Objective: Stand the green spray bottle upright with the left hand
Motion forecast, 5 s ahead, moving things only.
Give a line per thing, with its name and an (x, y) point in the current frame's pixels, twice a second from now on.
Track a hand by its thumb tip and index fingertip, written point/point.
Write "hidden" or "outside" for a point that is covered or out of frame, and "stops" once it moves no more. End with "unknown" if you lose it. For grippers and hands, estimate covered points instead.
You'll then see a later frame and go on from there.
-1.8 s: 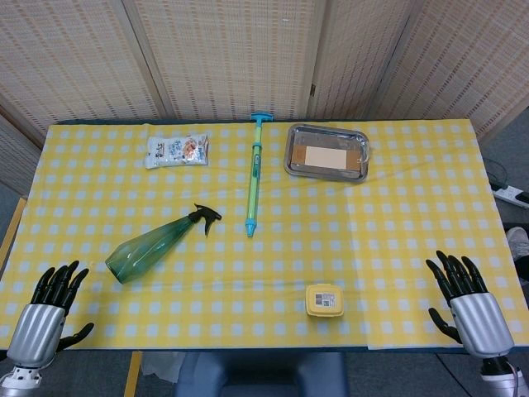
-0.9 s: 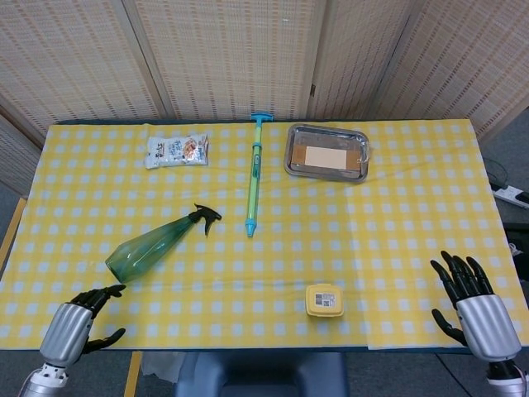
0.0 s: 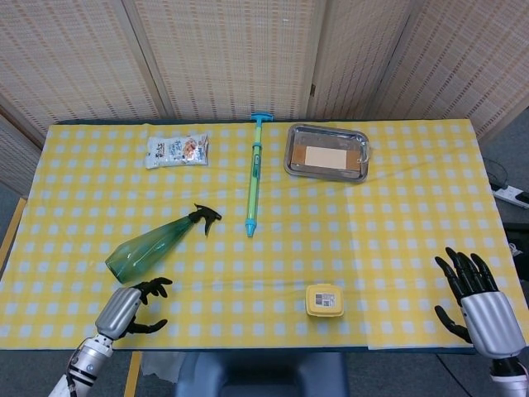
green spray bottle: (155, 245) (152, 238) (148, 235) (145, 232) stops
left robot hand: (166, 321)/(172, 282) (152, 299)/(155, 262) (137, 279)/(137, 246) (130, 263)/(128, 233) (141, 248)/(138, 224) (163, 235)/(161, 215) (184, 230)/(184, 205) (190, 226)/(191, 203) (187, 226)/(187, 207) (183, 226)/(181, 210) (181, 225)/(180, 209)
right robot hand: (436, 307)/(436, 257) (441, 304)/(441, 253) (441, 303)/(442, 253) (441, 306)/(443, 256) (441, 313)/(443, 262) (445, 313)/(448, 262) (455, 308)/(463, 255) (468, 305)/(481, 251) (468, 305)/(482, 251) (464, 305)/(476, 251) (463, 305)/(474, 251)

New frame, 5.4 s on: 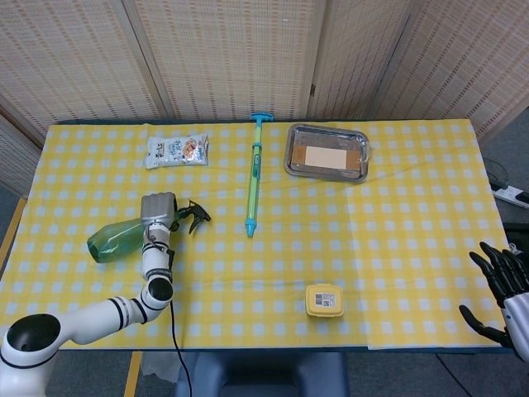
green spray bottle: (141, 232) (140, 217) (131, 207) (122, 203) (118, 211) (115, 213) (113, 214) (112, 218) (110, 220) stops
left robot hand: (178, 224)/(176, 208) (170, 211)/(169, 193) (144, 206)/(140, 181) (118, 206)/(110, 175) (108, 214)/(99, 182) (105, 215)/(96, 184) (103, 214)/(96, 184) (101, 217)/(96, 187) (96, 221)/(90, 192) (91, 226)/(80, 197) (79, 246)/(64, 216)
right robot hand: (461, 307)/(471, 253) (450, 306)/(455, 253) (440, 305)/(441, 254) (433, 305)/(431, 254) stops

